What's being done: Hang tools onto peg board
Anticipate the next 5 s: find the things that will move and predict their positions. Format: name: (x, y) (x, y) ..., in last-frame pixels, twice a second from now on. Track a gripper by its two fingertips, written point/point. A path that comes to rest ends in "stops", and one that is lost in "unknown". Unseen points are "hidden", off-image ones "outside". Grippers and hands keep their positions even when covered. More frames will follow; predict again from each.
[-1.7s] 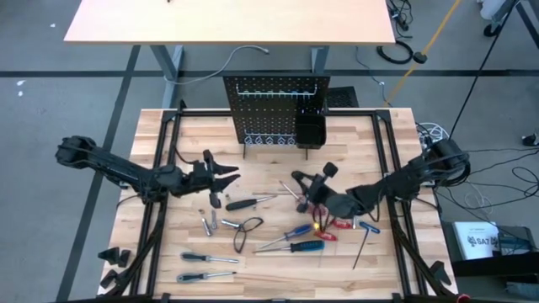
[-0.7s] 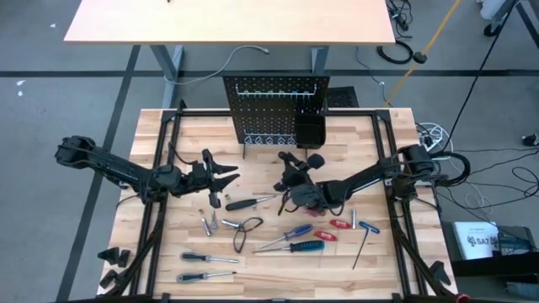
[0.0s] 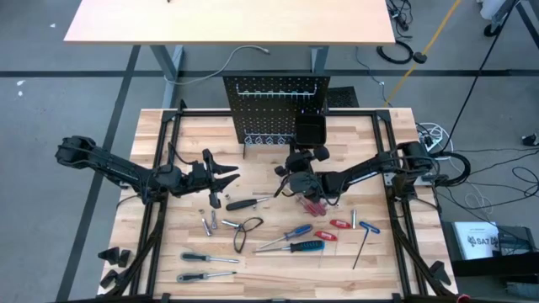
black plastic bin: (311, 131) (311, 128) (311, 126) (309, 125) (309, 125) (309, 125) (309, 124) (309, 122) (308, 118) (306, 114) (306, 111)
small black screwdriver: (292, 146) (292, 142) (293, 139) (276, 160) (295, 168) (331, 149) (326, 135) (322, 123) (317, 122) (313, 122) (310, 121)
robot's right gripper: (292, 141)/(295, 140) (293, 138)/(296, 137) (293, 135)/(296, 134) (274, 160)/(276, 158) (306, 174)/(308, 172) (329, 142)/(331, 142) (325, 125)/(327, 126) (316, 120)/(318, 120) (313, 124)/(315, 124) (306, 129)/(308, 128) (303, 126)/(305, 125)

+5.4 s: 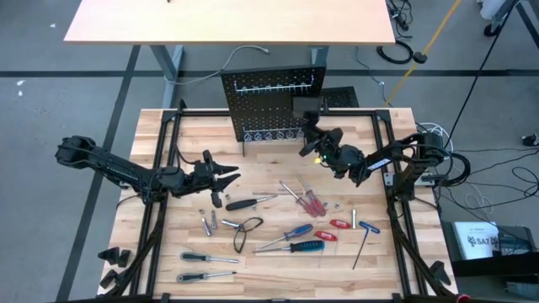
black plastic bin: (307, 109) (307, 110) (307, 112) (307, 113) (308, 113) (312, 115) (313, 115) (317, 119) stops
robot's right gripper: (305, 124)/(307, 123) (307, 122)/(309, 121) (310, 120)/(312, 119) (309, 121)/(311, 120) (307, 123)/(310, 122) (307, 124)/(309, 123) (307, 125)/(309, 124) (304, 128)/(311, 125) (303, 132)/(310, 128) (300, 137)/(307, 133) (300, 143)/(306, 138)

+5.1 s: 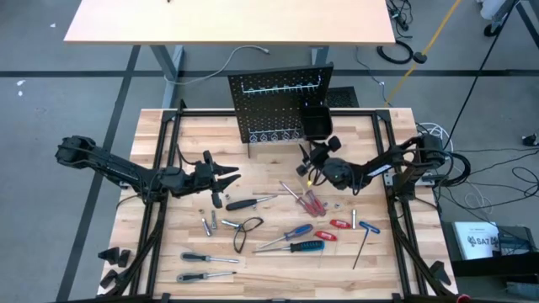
robot's left gripper: (239, 169)/(241, 175) (239, 169)/(241, 175) (239, 170)/(241, 176) (241, 175)/(241, 182) (241, 178)/(241, 185) (241, 180)/(242, 186) (242, 182)/(242, 188) (244, 188)/(244, 195) (240, 191)/(240, 197) (239, 199)/(240, 205) (241, 201)/(242, 207)
robot's right gripper: (300, 144)/(306, 139) (298, 158)/(304, 153) (299, 180)/(304, 173) (303, 208)/(303, 198) (300, 216)/(301, 208) (303, 230)/(305, 223) (307, 233)/(310, 228) (302, 232)/(305, 227) (298, 214)/(302, 207) (300, 226)/(301, 217) (300, 232)/(302, 223)

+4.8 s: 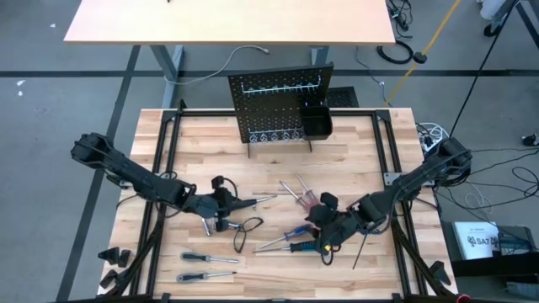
large black-handled screwdriver: (250, 202) (250, 202) (250, 202) (250, 202) (250, 202) (251, 203) (252, 205) (255, 207) (258, 209) (262, 211) (264, 207)
robot's right gripper: (303, 229)/(305, 220) (297, 235)/(298, 226) (295, 233)/(296, 224) (293, 232)/(294, 223) (292, 233)/(293, 223) (292, 233)/(293, 223) (292, 233)/(293, 223) (284, 225)/(285, 215) (280, 218)/(281, 208) (276, 216)/(277, 207) (275, 213)/(276, 206)

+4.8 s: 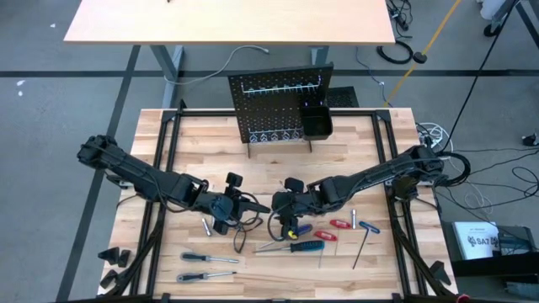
large black-handled screwdriver: (264, 209) (265, 205) (269, 202) (273, 196) (272, 190) (269, 184) (270, 183) stops
robot's left gripper: (249, 200)/(247, 207) (250, 195)/(248, 205) (242, 192)/(241, 203) (231, 187)/(231, 198) (235, 181)/(235, 191) (263, 184)/(264, 196) (275, 176)/(276, 188) (277, 180)/(278, 193) (276, 176)/(278, 187) (277, 175)/(278, 181) (276, 176)/(278, 182)
robot's right gripper: (275, 218)/(276, 209) (275, 208)/(275, 207) (281, 204)/(281, 203) (284, 201)/(285, 200) (274, 195)/(274, 194) (273, 192)/(273, 191) (273, 193)/(273, 191) (273, 191)/(274, 189) (274, 186)/(275, 185) (274, 187)/(275, 184) (292, 183)/(294, 177)

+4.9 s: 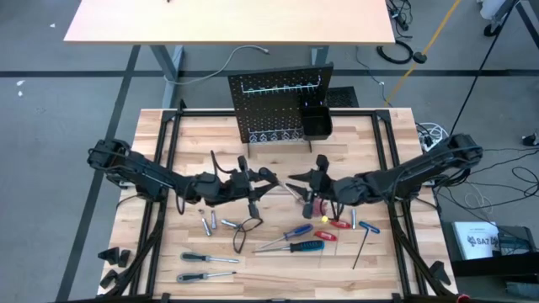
large black-handled screwdriver: (272, 180) (273, 184) (274, 184) (275, 184) (276, 183) (277, 181) (282, 180) (281, 182) (283, 169) (278, 157) (267, 150)
robot's left gripper: (277, 176)/(278, 182) (277, 182)/(278, 188) (277, 187)/(278, 193) (279, 186)/(280, 192) (281, 183)/(282, 190) (279, 176)/(282, 189) (268, 173)/(271, 186) (247, 156)/(252, 166) (242, 133)/(246, 142) (239, 154)/(241, 164) (237, 152)/(239, 163)
robot's right gripper: (287, 183)/(289, 177) (285, 189)/(287, 183) (280, 201)/(281, 191) (275, 198)/(276, 180) (273, 189)/(274, 178) (274, 186)/(275, 179) (284, 177)/(287, 171) (279, 183)/(283, 178) (285, 171)/(290, 167) (280, 150)/(285, 146) (267, 149)/(272, 146)

